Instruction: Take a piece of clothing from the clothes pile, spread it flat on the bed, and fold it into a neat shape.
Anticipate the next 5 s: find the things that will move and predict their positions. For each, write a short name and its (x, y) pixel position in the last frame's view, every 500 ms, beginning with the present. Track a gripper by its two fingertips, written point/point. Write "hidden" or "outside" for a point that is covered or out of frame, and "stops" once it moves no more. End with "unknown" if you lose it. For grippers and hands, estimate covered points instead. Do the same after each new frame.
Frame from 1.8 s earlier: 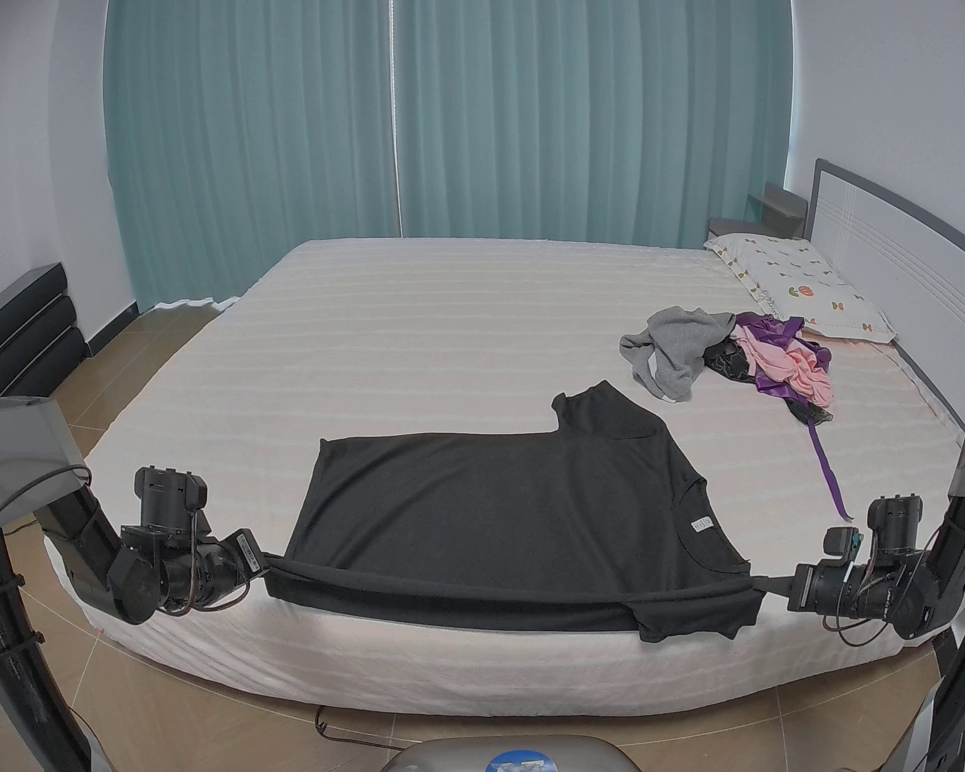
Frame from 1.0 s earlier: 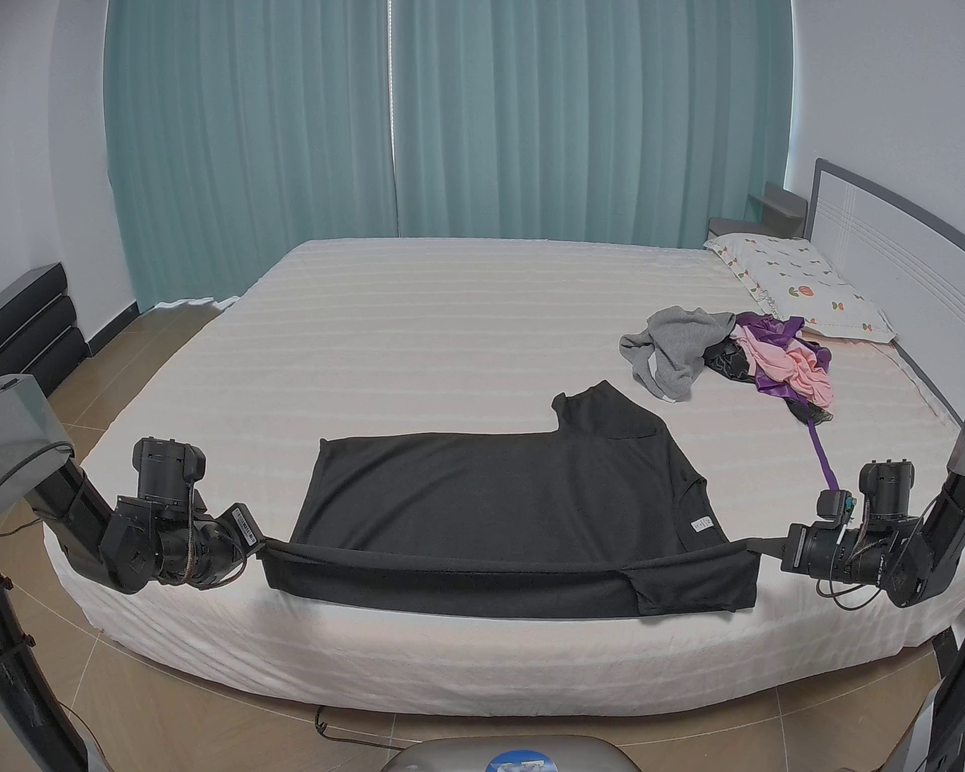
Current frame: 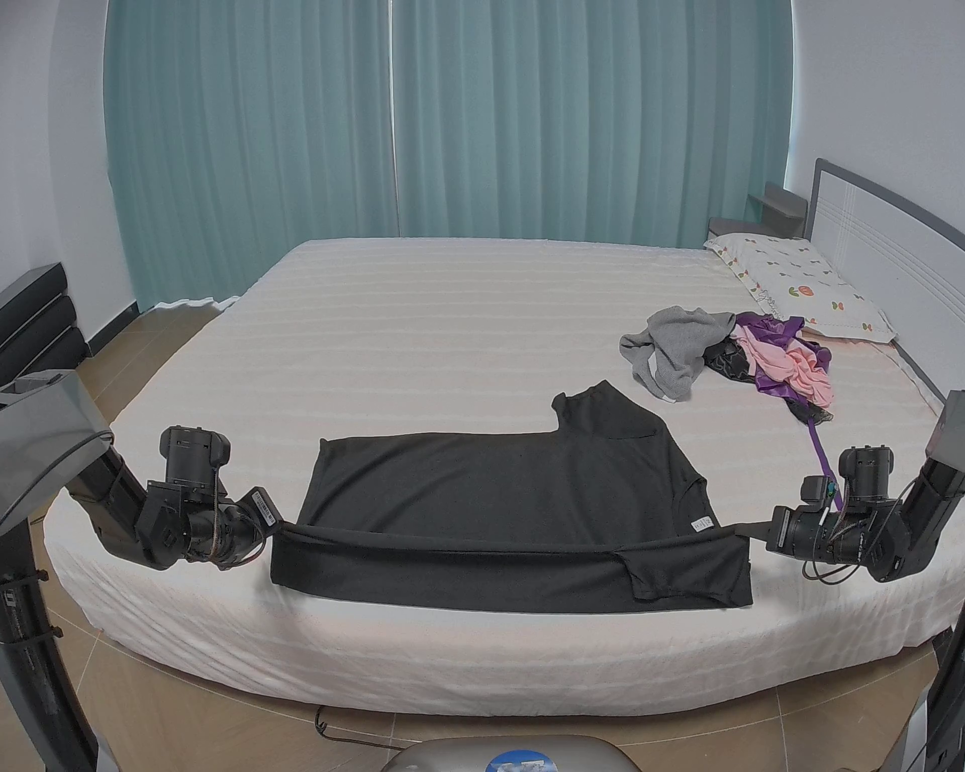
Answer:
black T-shirt: (522, 519) (522, 519) (522, 519) (522, 531) stops
robot's left gripper: (273, 531)/(276, 528) (289, 531)/(294, 527) (272, 555)/(315, 515) (269, 546)/(309, 501) (284, 553)/(324, 506) (298, 576)/(346, 535) (297, 549)/(342, 506) (287, 513)/(316, 457) (301, 549)/(335, 495) (311, 571)/(365, 535) (303, 516)/(340, 466)
robot's right gripper: (739, 532)/(741, 533) (721, 535)/(723, 536) (706, 533)/(739, 551) (707, 536)/(739, 556) (706, 537)/(738, 556) (703, 539)/(735, 559) stops

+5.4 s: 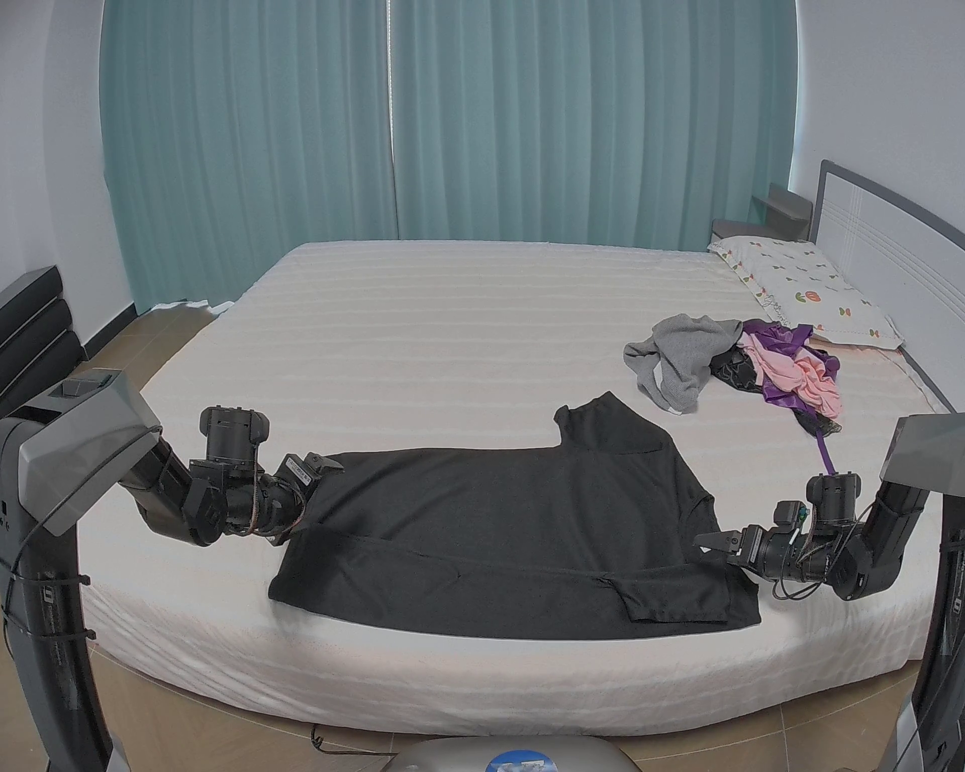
black T-shirt: (522, 538) (523, 544) (523, 573) stops
robot's left gripper: (305, 524)/(338, 471) (289, 525)/(320, 470) (291, 541)/(330, 496) (293, 554)/(340, 528) (295, 566)/(344, 546) (311, 570)/(321, 566) (297, 565)/(300, 563) stops
robot's right gripper: (697, 543)/(730, 561) (699, 541)/(732, 560) (702, 539)/(734, 558) (698, 545)/(731, 564) (702, 555)/(735, 573) (702, 558)/(735, 576) (703, 559)/(735, 577) (702, 565)/(734, 582) (699, 589)/(732, 598) (699, 607)/(730, 612) (718, 602)/(720, 602)

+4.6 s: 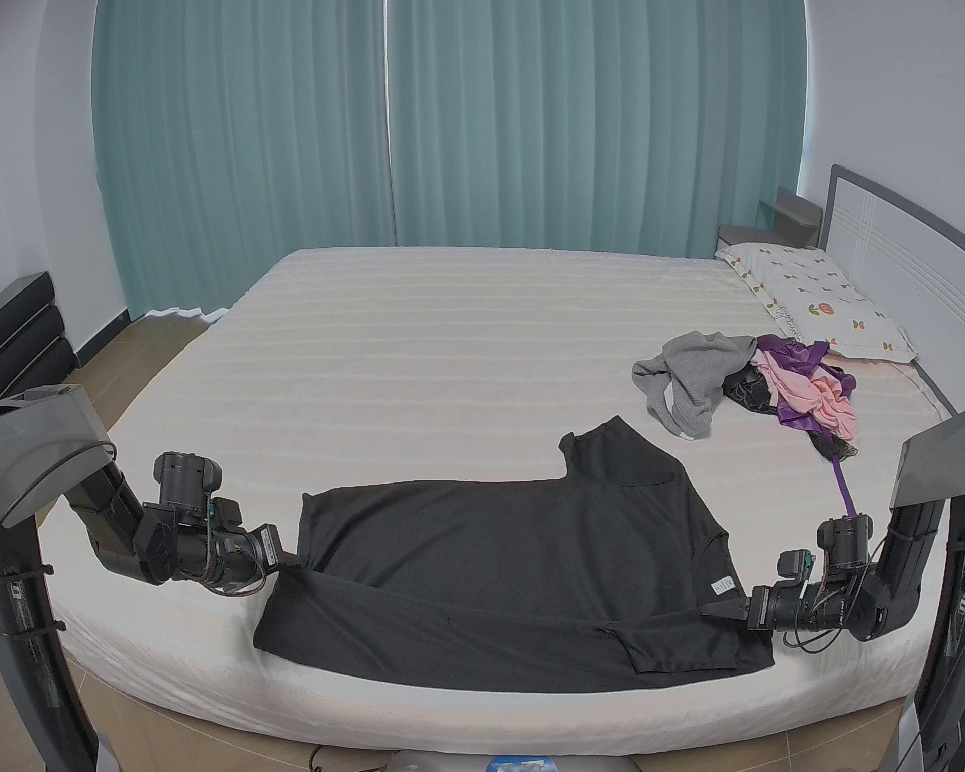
robot's left gripper: (294, 564)/(298, 562) (293, 564)/(296, 563) (285, 565)/(288, 563) (271, 580)/(275, 578) (262, 599)/(266, 597) (257, 620)/(260, 619) (257, 615)/(260, 613) (272, 598)/(276, 597) (283, 599)/(286, 597) (289, 599)/(293, 597) (272, 608)/(315, 589)
robot's right gripper: (705, 610)/(725, 613) (720, 597)/(722, 597) (739, 578)/(740, 579) (759, 582)/(760, 582) (774, 595)/(775, 596) (785, 606)/(787, 607) (784, 598)/(786, 599) (764, 581)/(765, 581) (741, 579)/(742, 580) (736, 575)/(738, 575) (718, 584)/(745, 591)

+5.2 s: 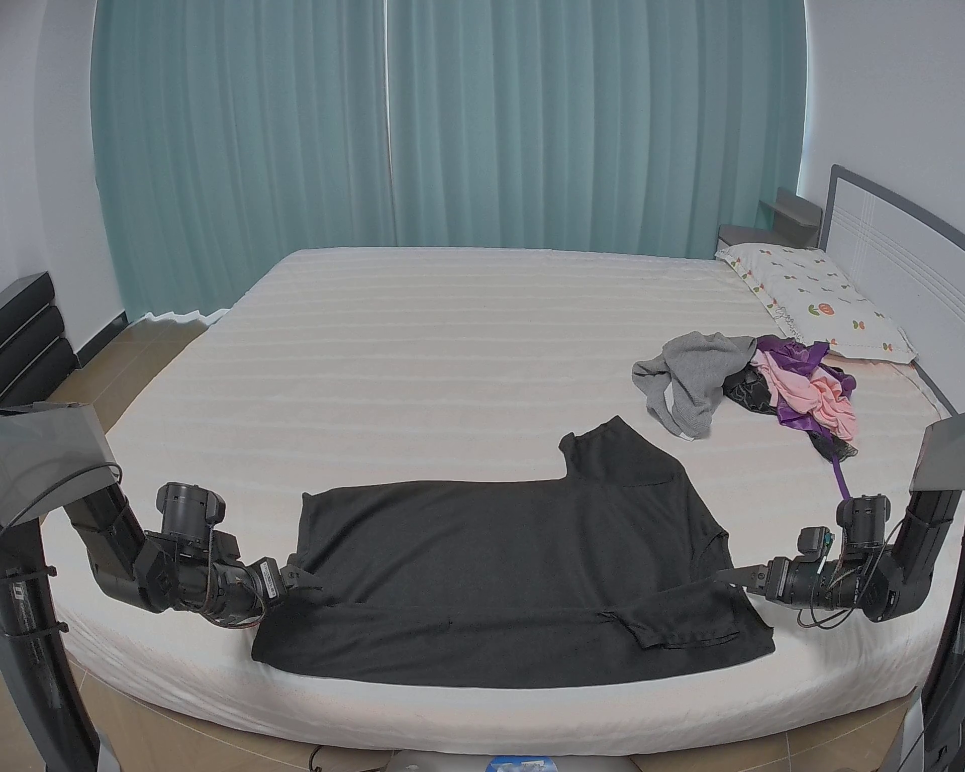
robot's left gripper: (269, 610)/(319, 586) (265, 598)/(310, 563) (261, 577)/(305, 541) (281, 518)/(322, 482) (292, 516)/(333, 483) (313, 505)/(315, 503) (302, 493)/(304, 491) stops
robot's right gripper: (718, 578)/(749, 590) (725, 569)/(755, 587) (725, 568)/(754, 585) (724, 570)/(753, 587) (723, 572)/(752, 589) (722, 573)/(752, 590) (722, 571)/(752, 588) (715, 545)/(747, 563) (685, 479)/(723, 499) (660, 454)/(696, 478) (668, 467)/(676, 473)

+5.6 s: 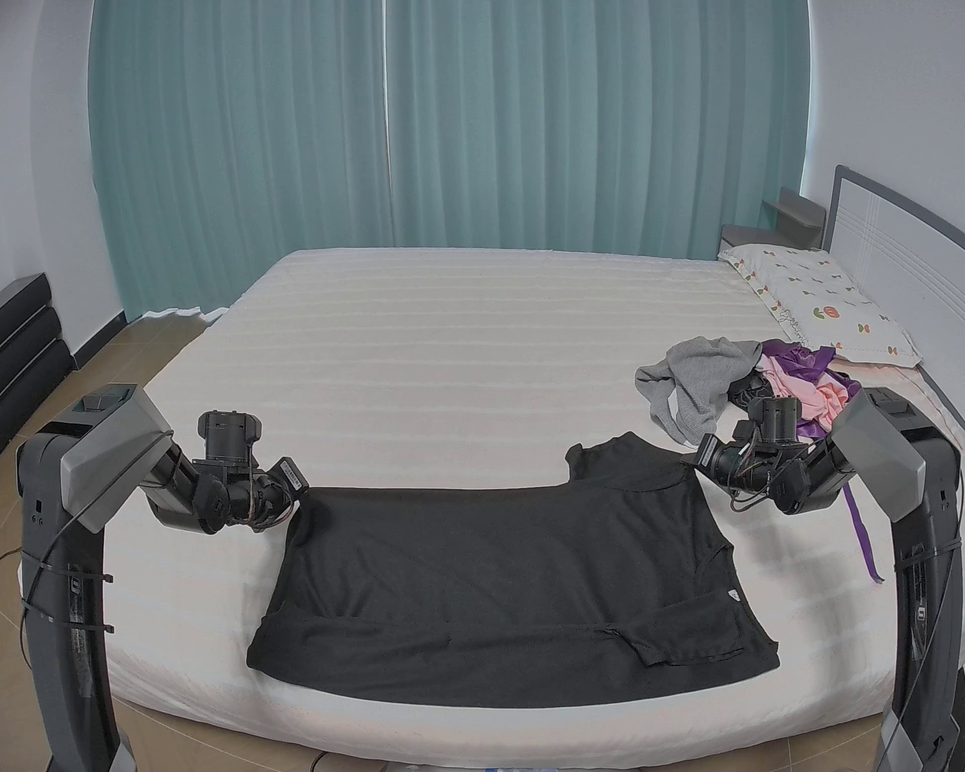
black T-shirt: (517, 588) (515, 583) (514, 578) (513, 579) (513, 590) (514, 602) (517, 614) stops
robot's left gripper: (301, 495)/(303, 493) (289, 476)/(292, 473) (286, 471)/(288, 469) (287, 473)/(289, 471) (284, 487)/(286, 485) (278, 514)/(280, 512) (283, 561)/(285, 559) (282, 579)/(285, 577) (280, 592)/(287, 587) (260, 597)/(308, 563) (271, 556)/(316, 518)
robot's right gripper: (686, 462)/(688, 463) (701, 447)/(703, 449) (707, 441)/(709, 443) (711, 452)/(713, 454) (713, 475)/(715, 477) (727, 506)/(729, 508) (731, 552)/(733, 553) (739, 565)/(740, 566) (736, 584)/(738, 585) (724, 553)/(756, 575) (722, 522)/(750, 551)

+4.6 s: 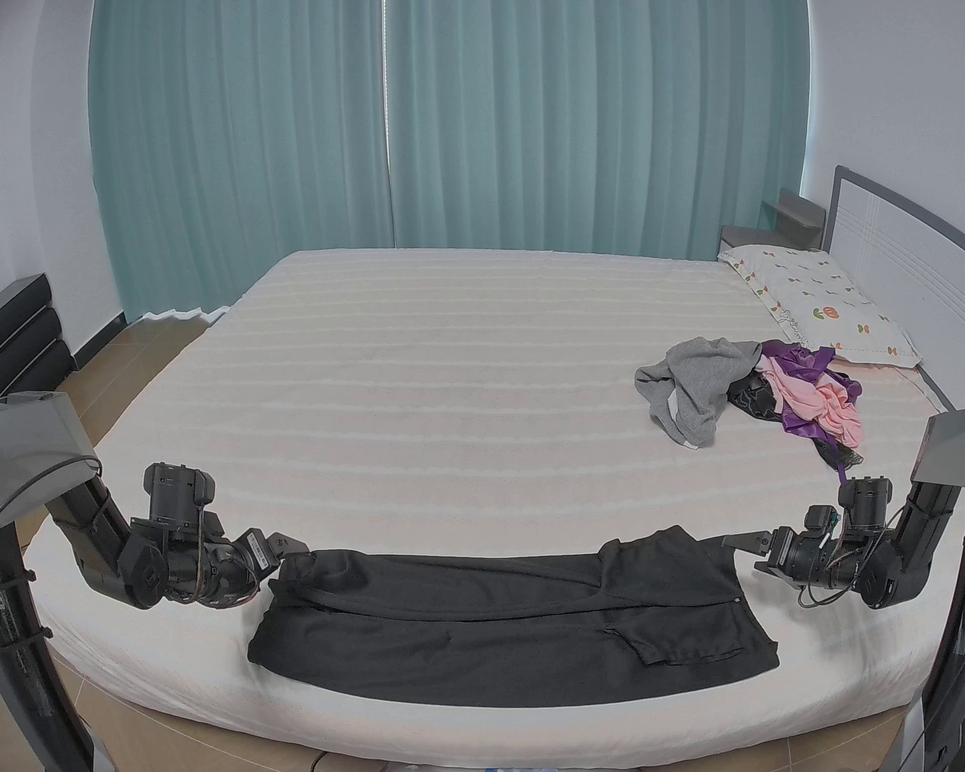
robot's left gripper: (259, 588)/(307, 553) (276, 558)/(322, 520) (289, 557)/(320, 533) (287, 540)/(289, 538) (273, 544)/(275, 542) (273, 540)/(275, 537) (275, 537)/(277, 534) (276, 523)/(279, 521) (280, 534)/(291, 521) (280, 549)/(315, 508) (278, 549)/(319, 516)
robot's right gripper: (726, 544)/(757, 567) (721, 521)/(749, 551) (718, 527)/(746, 557) (717, 528)/(746, 558) (711, 529)/(741, 558) (708, 525)/(739, 554) (722, 538)/(724, 540) (733, 531)/(735, 534) stops

